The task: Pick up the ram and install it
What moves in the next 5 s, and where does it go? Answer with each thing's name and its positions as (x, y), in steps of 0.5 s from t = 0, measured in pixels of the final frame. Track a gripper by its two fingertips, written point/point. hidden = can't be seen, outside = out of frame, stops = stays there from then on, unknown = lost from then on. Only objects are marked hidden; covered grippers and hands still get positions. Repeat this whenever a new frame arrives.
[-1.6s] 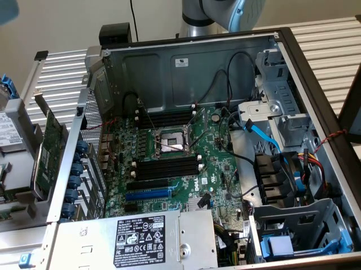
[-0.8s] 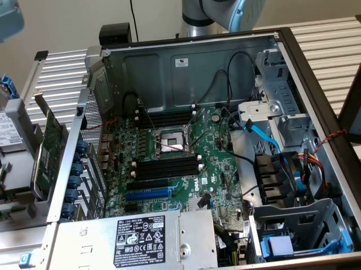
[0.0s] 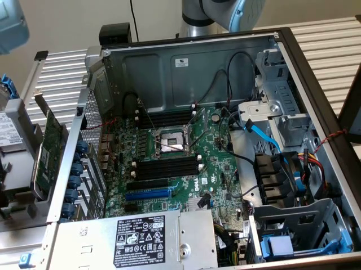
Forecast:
green RAM stick: (6, 210) (5, 206) (4, 203) (4, 200) (3, 197) hidden hidden hidden hidden hidden (2, 138)

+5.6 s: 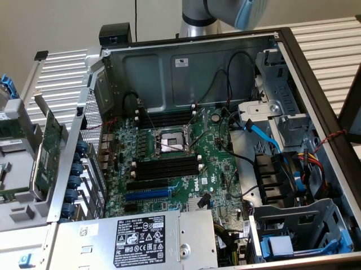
green RAM stick: (5, 129) (7, 128) (12, 126) (21, 124) (30, 120) (40, 114) (51, 109) (63, 105) (74, 101) (86, 96) (98, 92)
black robot gripper: outside outside (14, 128)/(15, 125) (27, 124)/(29, 121) (38, 119)/(39, 116) (49, 114)/(50, 111) (60, 109)/(61, 106) (72, 105)/(73, 101) (84, 100)/(85, 97) (96, 96)/(97, 93) (108, 92)/(109, 88)

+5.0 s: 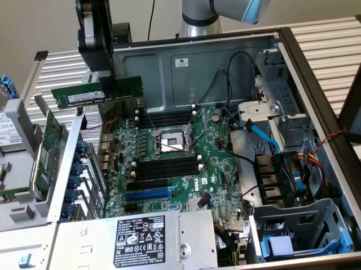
green RAM stick: (98, 92) (109, 86) (120, 83) (129, 80) (137, 77) (141, 76) (144, 75) (146, 73) (148, 71) (150, 70) (151, 74)
black robot gripper: (108, 92)/(109, 88) (119, 85)/(120, 82) (130, 81)/(130, 78) (140, 78)/(140, 74) (147, 75)/(148, 72) (151, 74)/(151, 71) (154, 73)/(155, 70) (156, 71)/(156, 68) (158, 69)/(158, 65) (161, 68)/(161, 64) (161, 72)/(161, 69)

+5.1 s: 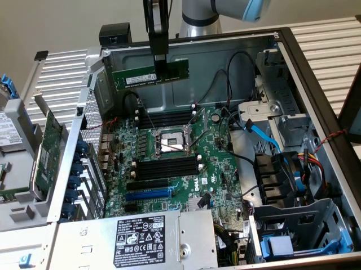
green RAM stick: (151, 75) (152, 80) (153, 85) (153, 89) (154, 92) (154, 95) (154, 99) (154, 102) (154, 106) (156, 109) (159, 111)
black robot gripper: (161, 73)/(161, 70) (162, 79)/(162, 76) (162, 84)/(162, 81) (163, 88)/(163, 84) (163, 91)/(163, 88) (164, 95)/(164, 92) (164, 98)/(164, 95) (164, 102)/(164, 99) (164, 105)/(164, 102) (166, 108)/(166, 105) (169, 110)/(169, 108)

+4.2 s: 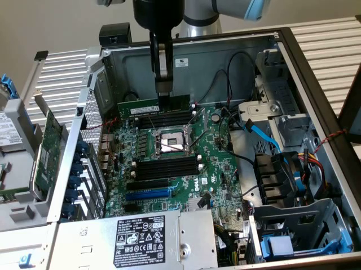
green RAM stick: (155, 107) (158, 110) (161, 112) (162, 116) (162, 119) (163, 122) (163, 125) (163, 128) (163, 130) (163, 132) (163, 134)
black robot gripper: (164, 106)/(164, 103) (167, 109)/(167, 106) (170, 111)/(170, 109) (172, 115)/(172, 112) (172, 118)/(172, 115) (172, 121)/(172, 118) (172, 125)/(172, 122) (173, 127)/(173, 125) (173, 130)/(173, 127) (173, 131)/(173, 129) (173, 133)/(173, 130)

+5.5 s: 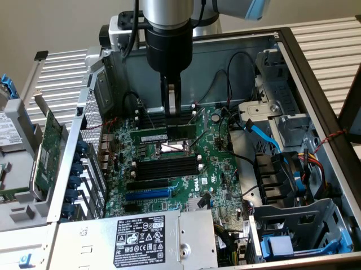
green RAM stick: (164, 135) (164, 137) (164, 138) (164, 139) (164, 141) (164, 143) (165, 145) (165, 146) (165, 147) (165, 149) (165, 151)
black robot gripper: (173, 134)/(173, 132) (173, 136)/(173, 133) (173, 138)/(173, 135) (173, 139)/(173, 136) (173, 141)/(173, 138) (173, 143)/(173, 141) (173, 145)/(173, 142) (173, 146)/(173, 143) (174, 147)/(174, 144) (174, 149)/(174, 146) (174, 151)/(174, 148)

